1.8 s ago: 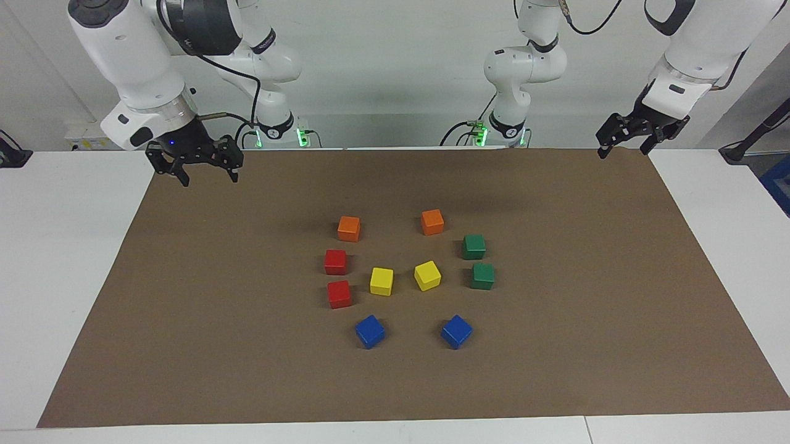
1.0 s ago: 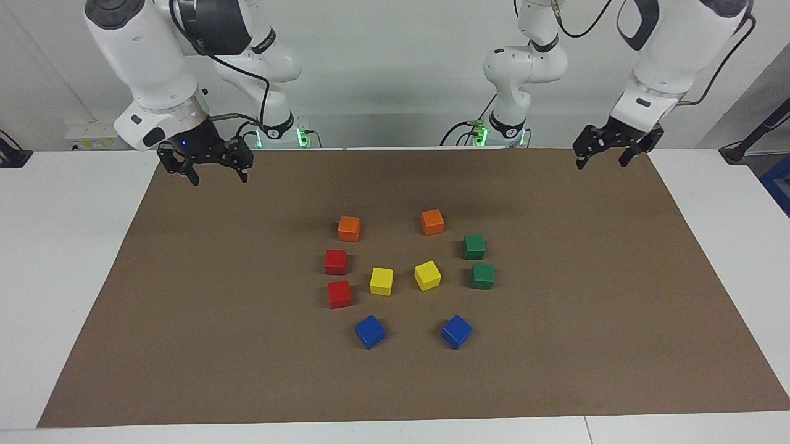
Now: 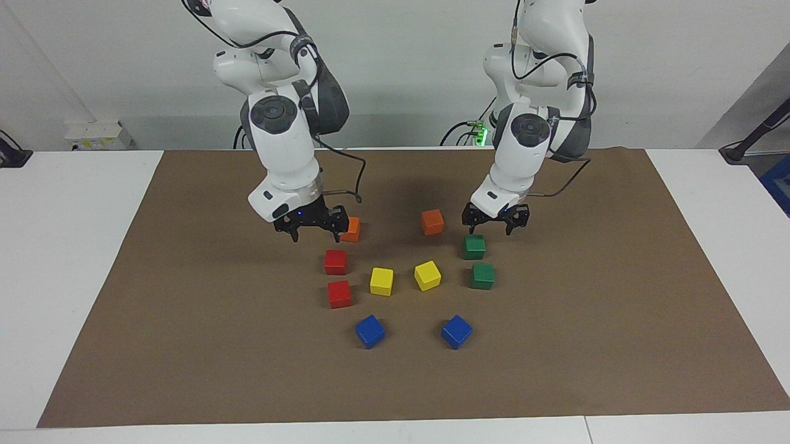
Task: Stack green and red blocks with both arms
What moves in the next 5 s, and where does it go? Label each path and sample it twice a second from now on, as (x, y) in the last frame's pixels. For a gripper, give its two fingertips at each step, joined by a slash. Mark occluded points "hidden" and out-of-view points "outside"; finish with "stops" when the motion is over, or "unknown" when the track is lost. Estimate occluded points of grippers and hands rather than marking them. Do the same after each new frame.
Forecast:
red block: (336, 261) (336, 261) (336, 261) (335, 262) (331, 263) (277, 272) (224, 282) (215, 287) (213, 292) stops
green block: (474, 247) (474, 247) (474, 247) (474, 247) (474, 247) (502, 237) (565, 223) (613, 218) (604, 226) (601, 231) (601, 232)
robot's left gripper: (473, 232)/(507, 233) (460, 243)/(492, 243) (457, 247)/(489, 247) (457, 250)/(487, 251) (461, 254)/(480, 254) (476, 250)/(495, 249) (567, 221)/(587, 221) (598, 224)/(616, 224) (592, 231)/(610, 231) (590, 236)/(608, 237) (590, 238)/(608, 239)
robot's right gripper: (297, 239)/(336, 240) (303, 252)/(339, 255) (312, 259)/(346, 264) (318, 261)/(351, 265) (325, 261)/(349, 262) (277, 269)/(299, 267) (205, 280)/(228, 276) (204, 286)/(226, 282) (202, 291)/(224, 287) stops

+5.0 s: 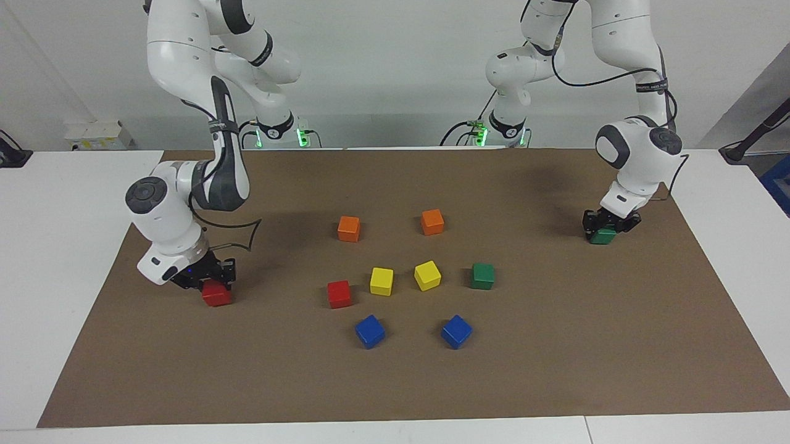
red block: (339, 294) (339, 294) (339, 294) (339, 294) (339, 294) (339, 294) (339, 294) (339, 294) (338, 294) (309, 284) (248, 278)
green block: (483, 276) (483, 276) (483, 276) (483, 276) (483, 276) (483, 276) (483, 276) (483, 276) (484, 277) (516, 266) (574, 241)
robot's left gripper: (590, 238)/(608, 239) (588, 237)/(613, 238) (598, 230)/(632, 234) (557, 229)/(594, 232) (503, 243)/(540, 249) (473, 261)/(508, 267) (466, 272)/(500, 279) (463, 275)/(496, 282) (471, 275)/(490, 279) (492, 273)/(513, 275) (562, 236)/(583, 238)
robot's right gripper: (206, 292)/(227, 288) (206, 294)/(227, 290) (206, 294)/(228, 291) (196, 293)/(233, 287) (223, 269)/(265, 263) (300, 274)/(339, 272) (311, 288)/(349, 287) (316, 297)/(352, 296) (328, 298)/(359, 298) (308, 287)/(330, 288) (226, 271)/(251, 268)

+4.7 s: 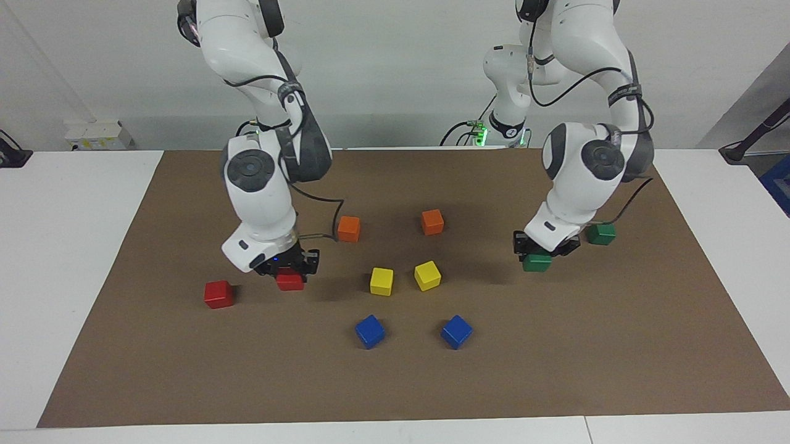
red block: (290, 277) (221, 278) (201, 284) (205, 289) (208, 291) stops
green block: (537, 259) (598, 230) (620, 223) (617, 224) (613, 224) stops
robot's left gripper: (523, 259)/(545, 260) (584, 226)/(606, 228) (611, 221)/(632, 224) (603, 224)/(623, 226) (600, 225)/(619, 227) (598, 225)/(618, 227) (599, 225)/(618, 227) (594, 224)/(623, 227) (596, 221)/(629, 225) (620, 204)/(657, 209) (616, 184)/(652, 180)
robot's right gripper: (278, 280)/(301, 279) (203, 276)/(228, 272) (189, 290)/(212, 287) (200, 293)/(222, 291) stops

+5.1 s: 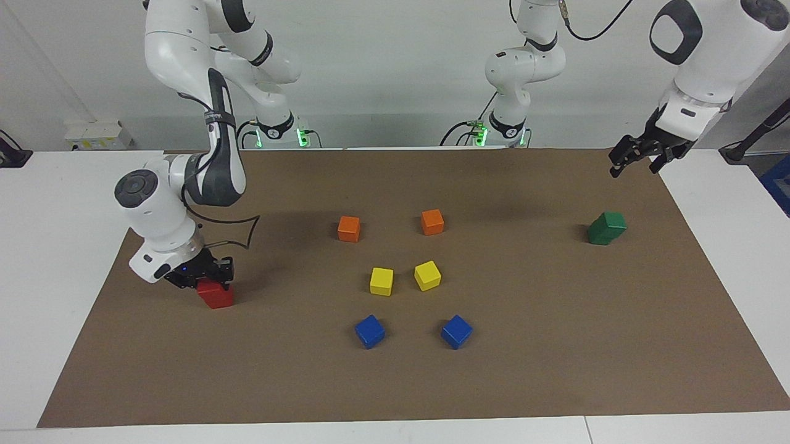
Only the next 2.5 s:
robot's right gripper: (203, 291)/(225, 288) (202, 291)/(235, 286) (199, 291)/(236, 285) (191, 277)/(231, 270) (190, 221)/(234, 214) (185, 182)/(230, 176)

